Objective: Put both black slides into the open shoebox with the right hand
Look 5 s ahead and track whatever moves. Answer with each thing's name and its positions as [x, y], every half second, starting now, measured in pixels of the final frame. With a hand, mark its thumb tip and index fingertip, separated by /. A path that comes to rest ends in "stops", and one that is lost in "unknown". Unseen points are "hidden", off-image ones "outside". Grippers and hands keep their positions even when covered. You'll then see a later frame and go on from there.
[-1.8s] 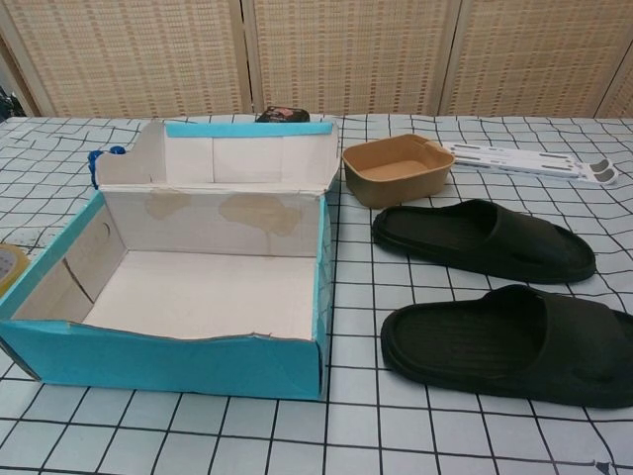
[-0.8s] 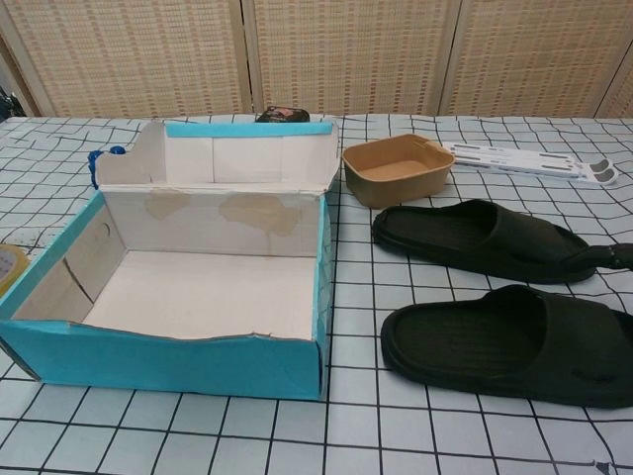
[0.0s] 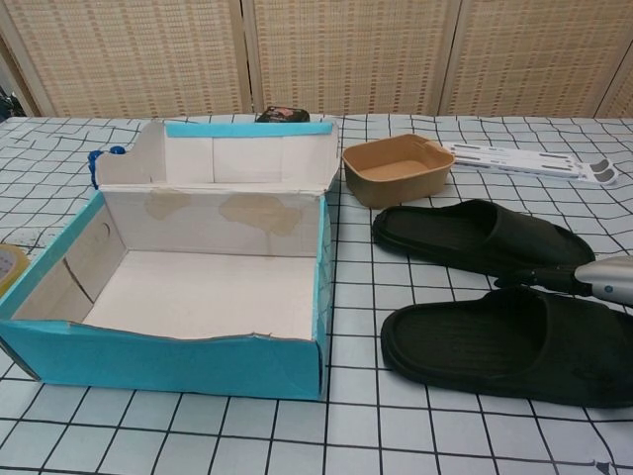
black slide sandal: [516, 348] [515, 345] [525, 307] [538, 271] [482, 232] [286, 232] [156, 265] [150, 237] [178, 243] [207, 267] [239, 276]
turquoise shoebox: [183, 267] [183, 267] [186, 266] [190, 265] [190, 265] [190, 265] [191, 265] [194, 254] [196, 251] [206, 254] [229, 256]
right robot hand: [580, 372]/[496, 284] [597, 374]/[500, 290] [614, 344]/[520, 256] [631, 312]/[537, 216] [614, 278]/[485, 165] [401, 279]/[303, 160] [233, 314]/[180, 199] [220, 282]/[171, 172] [241, 281]/[193, 182] [267, 302]/[219, 212] [291, 308]/[241, 226]

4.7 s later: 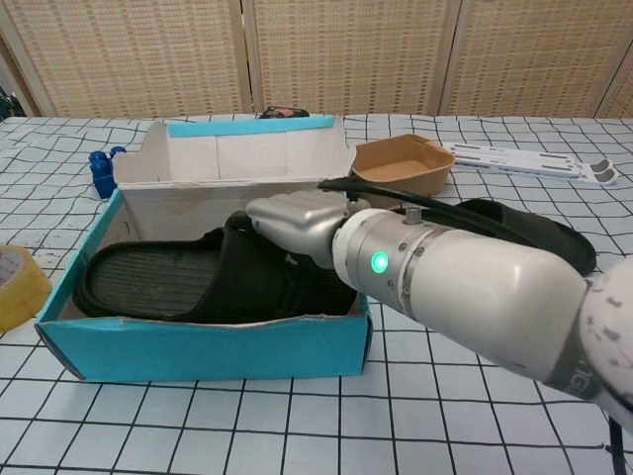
black slide sandal: [218, 277] [253, 276] [241, 274] stops
black slide sandal: [486, 240] [486, 240] [486, 240] [486, 240] [486, 240] [486, 240] [486, 240] [495, 227] [524, 159] [416, 116] [256, 145]
turquoise shoebox: [213, 256] [240, 256] [226, 252] stops
right robot hand: [279, 313]/[229, 226] [299, 305]/[248, 226] [305, 254]/[246, 142] [484, 190]/[429, 92] [557, 244]/[500, 165] [539, 267]/[489, 191] [520, 268]/[472, 203] [527, 252]/[484, 189] [559, 189]/[516, 116] [482, 160]/[416, 62] [328, 192]/[262, 91]

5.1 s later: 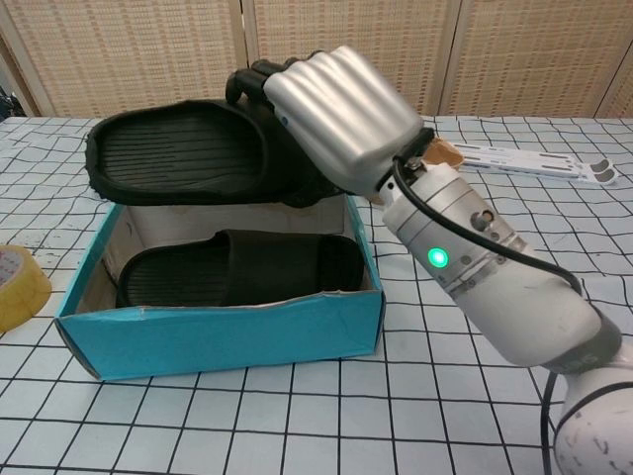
black slide sandal: [241, 274] [243, 284] [245, 292] [247, 290] [247, 300] [249, 294] [249, 294] [249, 294] [249, 294] [260, 295] [276, 295]
black slide sandal: [223, 154] [225, 192] [228, 216] [241, 228] [247, 240] [237, 219] [237, 219] [237, 219] [237, 222] [248, 229] [268, 231]
turquoise shoebox: [226, 252] [226, 254] [226, 253] [235, 241] [235, 252] [234, 259] [234, 259] [234, 259] [234, 259] [246, 256] [264, 250]
right robot hand: [295, 201]/[230, 101] [281, 231]/[221, 148] [281, 253]/[224, 182] [292, 271]/[243, 207] [285, 276]/[248, 220] [283, 256]/[238, 151] [296, 219]/[255, 122] [238, 187]/[223, 175] [187, 213]/[177, 201] [199, 246]/[189, 232] [214, 243]/[203, 231]

